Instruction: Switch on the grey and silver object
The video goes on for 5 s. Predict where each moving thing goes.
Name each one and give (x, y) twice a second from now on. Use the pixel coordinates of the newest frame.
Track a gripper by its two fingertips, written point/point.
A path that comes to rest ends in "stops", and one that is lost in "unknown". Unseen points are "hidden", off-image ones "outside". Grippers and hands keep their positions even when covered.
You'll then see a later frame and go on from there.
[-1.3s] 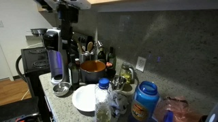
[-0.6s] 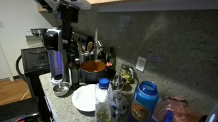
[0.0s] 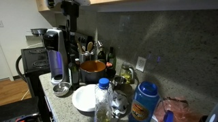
gripper: (72, 41)/(69, 39) (75, 31)/(68, 30) (75, 29)/(63, 27) (73, 29)/(59, 26) (73, 30)/(59, 27) (71, 30)/(57, 27) (66, 28)/(52, 25) (63, 26)/(48, 23) (59, 26)/(47, 24) (55, 26)/(51, 26) (53, 26)/(53, 26)

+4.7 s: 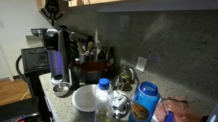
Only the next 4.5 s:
gripper: (53, 26)/(53, 26) (53, 26)/(53, 26) (53, 27)/(53, 27) (53, 28)/(53, 28) (53, 29)/(53, 29) (53, 28)/(53, 28) (54, 28)/(54, 28) (58, 27)/(58, 27) (60, 27)/(60, 27) (62, 26)/(62, 26)

